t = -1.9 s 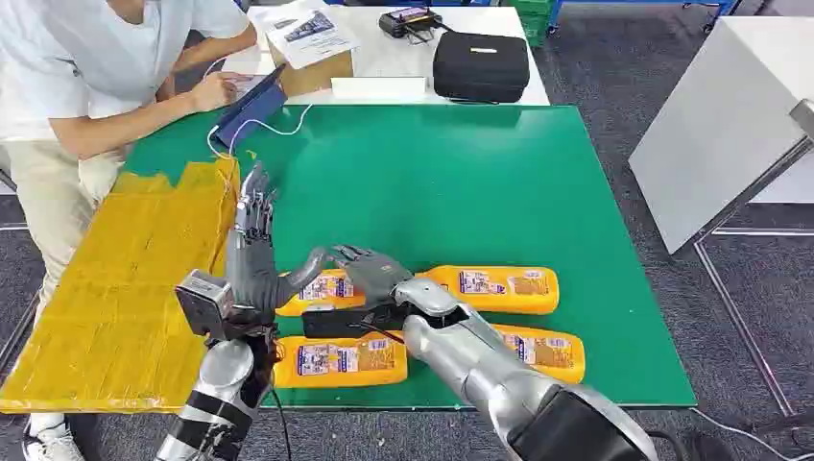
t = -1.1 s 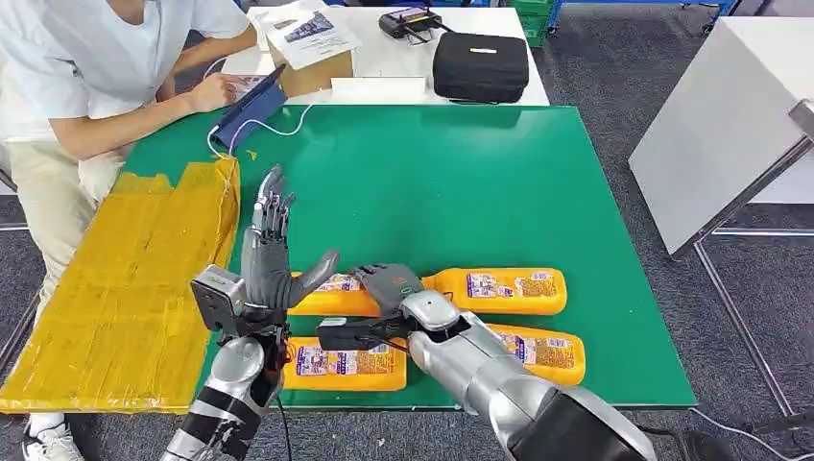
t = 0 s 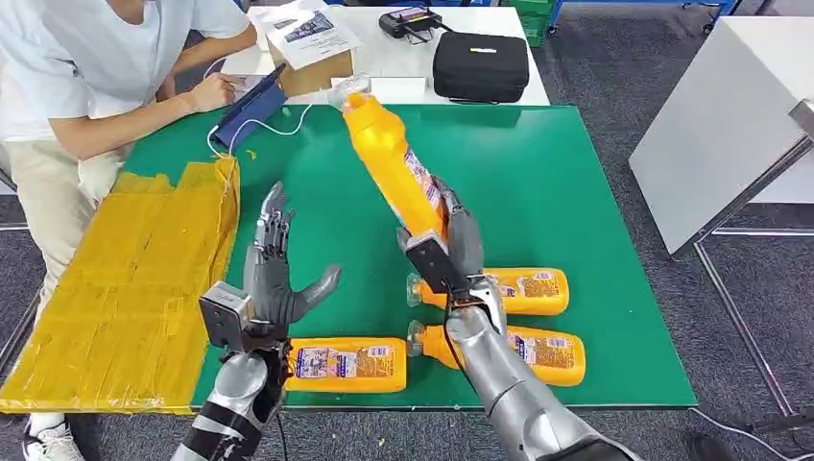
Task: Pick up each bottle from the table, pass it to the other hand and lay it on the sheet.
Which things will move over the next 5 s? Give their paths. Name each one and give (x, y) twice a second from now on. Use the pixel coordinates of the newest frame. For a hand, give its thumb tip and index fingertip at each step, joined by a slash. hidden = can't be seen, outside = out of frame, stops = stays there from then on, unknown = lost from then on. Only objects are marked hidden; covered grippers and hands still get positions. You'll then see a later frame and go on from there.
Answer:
orange detergent bottle: (397, 168) (403, 163) (320, 211) (306, 212) (291, 213) (268, 210) (207, 190) (179, 168) (172, 175) (151, 214) (135, 267)
left robot hand: (337, 267)/(279, 183) (338, 266)/(279, 182) (343, 270)/(287, 199) (339, 265)/(289, 197) (335, 261)/(291, 195) (323, 251)/(278, 191) (276, 218)/(205, 180) (242, 193)/(148, 166) (200, 204)/(141, 153) (166, 239)/(142, 185) (151, 283)/(141, 237)
right robot hand: (402, 232)/(431, 180) (407, 227)/(440, 174) (348, 283)/(370, 222) (337, 286)/(358, 221) (326, 289)/(347, 221) (316, 295)/(337, 221) (313, 313)/(339, 222) (335, 311)/(376, 213) (364, 296)/(420, 197) (388, 285)/(459, 182) (399, 284)/(477, 174)

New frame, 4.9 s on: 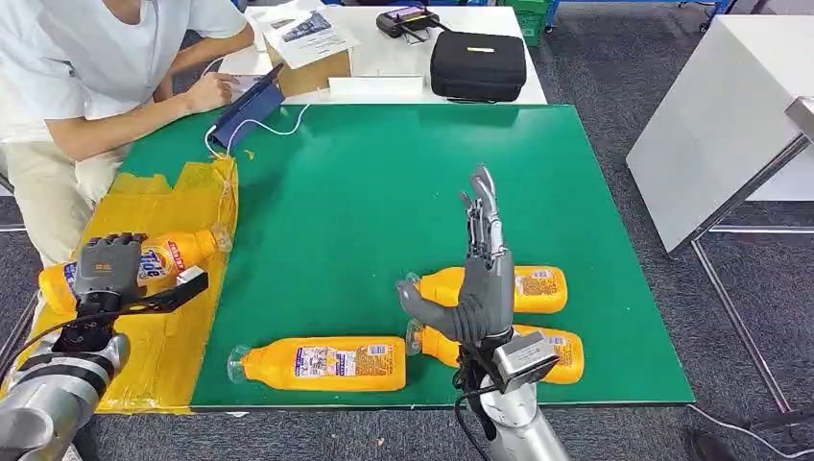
orange detergent bottle: (134, 265) (140, 275) (181, 273) (185, 268) (189, 263) (192, 260) (192, 260) (192, 260) (158, 257) (123, 253) (53, 243)
orange detergent bottle: (320, 364) (320, 364) (320, 364) (320, 364) (320, 364) (320, 364) (320, 364) (320, 364) (322, 354) (323, 343) (324, 335)
left robot hand: (150, 280)/(140, 234) (155, 293)/(145, 247) (191, 295)/(189, 243) (209, 283)/(188, 227) (226, 270)/(187, 210) (239, 257)/(179, 194) (252, 260)/(179, 186) (267, 257)/(196, 181) (269, 260)/(199, 183) (271, 262)/(201, 185) (273, 261)/(206, 185)
right robot hand: (399, 284)/(477, 174) (398, 284)/(477, 174) (396, 281)/(472, 176) (377, 299)/(430, 197) (358, 316)/(387, 218) (345, 331)/(351, 238) (338, 377)/(308, 301) (333, 395)/(289, 329) (341, 384)/(303, 319) (350, 373)/(317, 309) (357, 364)/(329, 302)
human hand (person's right) on the left: (230, 87)/(240, 82) (230, 85)/(240, 80) (230, 87)/(240, 83) (231, 87)/(241, 82) (231, 87)/(241, 82) (230, 85)/(239, 79) (232, 82)/(242, 84) (178, 135)/(186, 143) (144, 178)/(151, 198) (111, 220)/(117, 253) (112, 242)/(94, 290)

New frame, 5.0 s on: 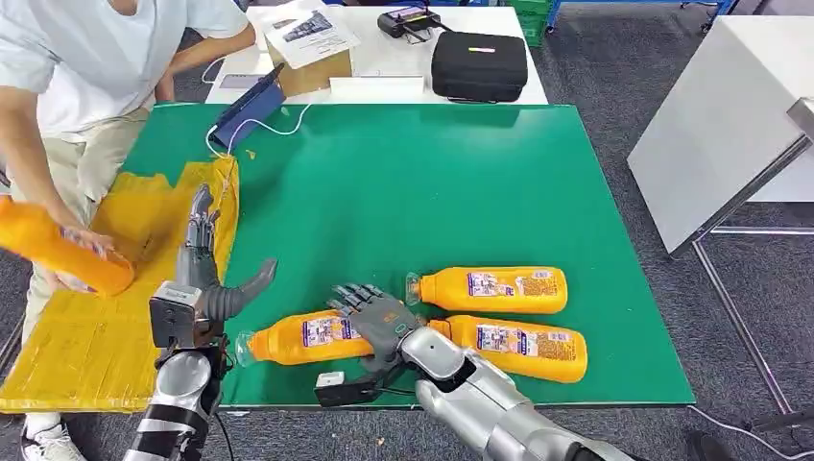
orange detergent bottle: (53, 243) (113, 168) (160, 107) stops
orange detergent bottle: (324, 335) (323, 315) (328, 284) (358, 245) (367, 242) (349, 251) (325, 261) (313, 260) (309, 261) (273, 230) (223, 225)
left robot hand: (273, 261)/(206, 185) (277, 259)/(209, 183) (280, 257)/(212, 181) (298, 269)/(250, 188) (325, 286)/(298, 204) (332, 292)/(313, 209) (328, 291)/(309, 207) (319, 287)/(295, 215) (318, 287)/(293, 216) (291, 252)/(238, 204) (244, 250)/(223, 196)
right robot hand: (357, 364)/(329, 302) (357, 347)/(334, 287) (359, 323)/(348, 263) (373, 297)/(387, 236) (377, 298)/(397, 237) (363, 305)/(380, 244) (344, 313)/(358, 251) (337, 312)/(348, 250) (334, 313)/(346, 250) (338, 321)/(366, 234) (379, 283)/(436, 195)
human hand (person's right) on the left: (112, 242)/(94, 290) (132, 177)/(131, 217) (165, 110)/(176, 136) (220, 83)/(229, 81) (230, 83)/(238, 80) (233, 85)/(244, 82) (239, 88)/(256, 82) (237, 88)/(252, 83) stops

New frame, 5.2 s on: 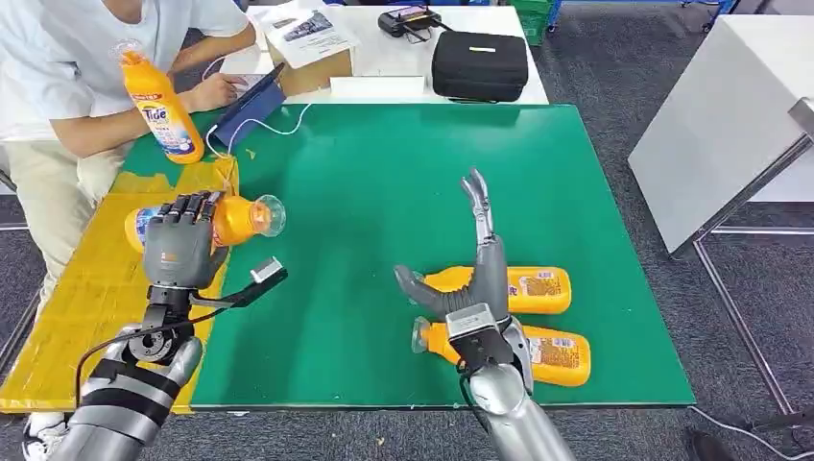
orange detergent bottle: (203, 223) (216, 248) (214, 263) (215, 259) (214, 261) (214, 262) (214, 262) (214, 262) (214, 262) (213, 263) (182, 241)
orange detergent bottle: (492, 289) (492, 289) (492, 289) (492, 289) (492, 289) (492, 286) (493, 281) (493, 276) (494, 274) (495, 272) (485, 259)
left robot hand: (225, 250)/(218, 192) (234, 270)/(242, 224) (234, 286)/(242, 241) (225, 281)/(226, 232) (246, 284)/(214, 223) (266, 286)/(215, 216) (282, 287)/(224, 210) (297, 289)/(234, 205) (302, 288)/(238, 202) (304, 288)/(241, 202) (312, 293)/(255, 204)
right robot hand: (396, 267)/(464, 180) (405, 264)/(477, 176) (406, 264)/(478, 176) (396, 266)/(463, 175) (412, 283)/(450, 197) (436, 295)/(455, 216) (460, 300)/(472, 228) (485, 306)/(489, 240) (490, 304)/(491, 245) (491, 301)/(489, 248) (483, 290)/(486, 238)
human hand (person's right) on the left: (234, 87)/(247, 83) (238, 86)/(249, 80) (234, 86)/(244, 83) (236, 89)/(247, 84) (236, 87)/(247, 84) (235, 86)/(245, 83) (233, 84)/(242, 81) (232, 83)/(240, 79) (178, 94)/(185, 98) (130, 143)/(133, 157) (158, 223)/(151, 264)

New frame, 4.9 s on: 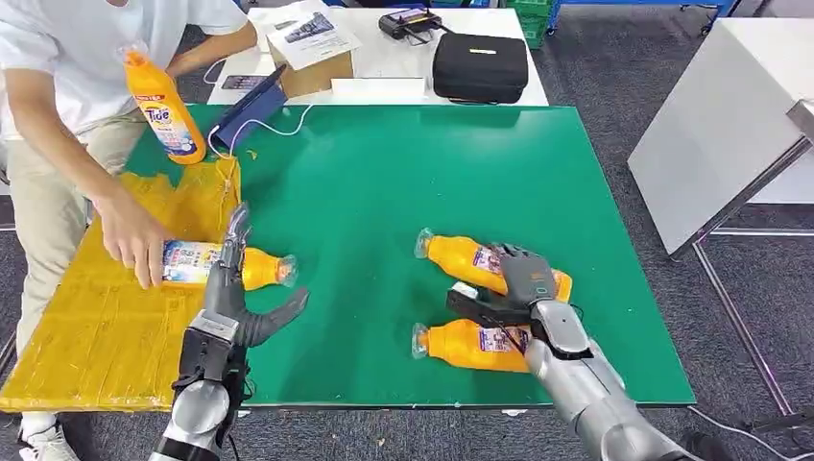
orange detergent bottle: (212, 265) (59, 144) (90, 135) (104, 130) stops
orange detergent bottle: (495, 269) (448, 220) (409, 234) (364, 254) (342, 264) (341, 266) (342, 269) (344, 273) (309, 257) (265, 235) (229, 224)
left robot hand: (305, 292)/(244, 204) (337, 299)/(296, 206) (348, 297)/(311, 204) (358, 297)/(327, 202) (358, 298)/(337, 203) (357, 297)/(343, 212) (358, 294)/(351, 225) (360, 292)/(360, 238) (335, 277)/(333, 224) (305, 258)/(298, 204) (278, 248)/(271, 194)
right robot hand: (490, 298)/(488, 247) (454, 259)/(477, 201) (420, 273)/(437, 213) (380, 296)/(390, 232) (358, 307)/(366, 244) (355, 309)/(366, 249) (355, 313)/(370, 255) (355, 318)/(373, 260) (362, 310)/(391, 243) (371, 299)/(413, 221) (378, 289)/(431, 200)
human hand (person's right) on the left: (169, 239)/(158, 283) (112, 155)/(123, 187) (107, 160)/(120, 193) (173, 112)/(184, 122) (224, 82)/(235, 75) (230, 84)/(241, 77) (233, 85)/(245, 79) stops

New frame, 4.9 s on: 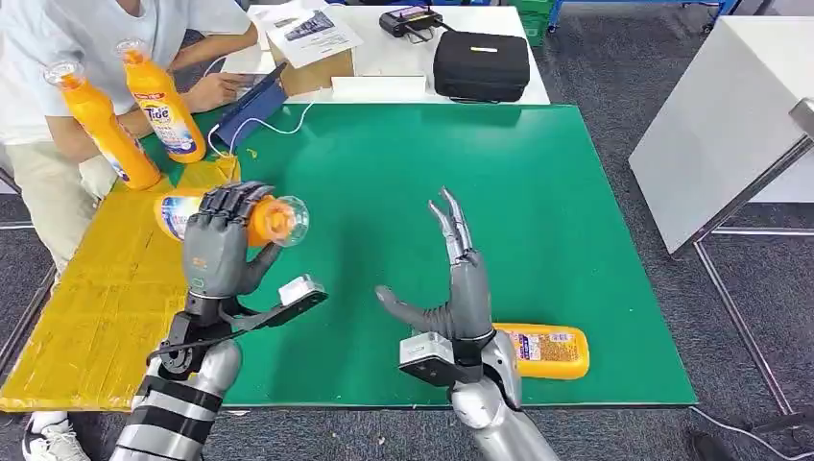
orange detergent bottle: (229, 218) (229, 251) (219, 261) (193, 276) (177, 285) stops
orange detergent bottle: (502, 349) (502, 349) (502, 349) (502, 349) (502, 349) (502, 349) (503, 349) (510, 345) (519, 340) stops
left robot hand: (280, 243)/(270, 187) (272, 267)/(277, 223) (263, 280)/(268, 233) (243, 276)/(233, 229) (232, 273)/(212, 227) (245, 270)/(211, 220) (260, 274)/(193, 209) (263, 291)/(176, 212) (279, 303)/(195, 220) stops
right robot hand: (378, 290)/(430, 202) (380, 281)/(436, 192) (379, 278)/(435, 188) (375, 275)/(429, 184) (372, 274)/(424, 183) (372, 287)/(409, 198) (401, 329)/(404, 248) (455, 369)/(445, 297) (490, 374)/(483, 304) (516, 370)/(513, 299) (536, 369)/(534, 300)
human hand (person's right) on the left: (237, 85)/(253, 79) (233, 85)/(244, 79) (234, 84)/(246, 79) (234, 86)/(246, 80) (236, 87)/(250, 81) (237, 87)/(255, 82) (237, 86)/(253, 81) (235, 84)/(248, 79) (232, 83)/(240, 78) (215, 75)/(223, 77) (106, 106)/(106, 124)

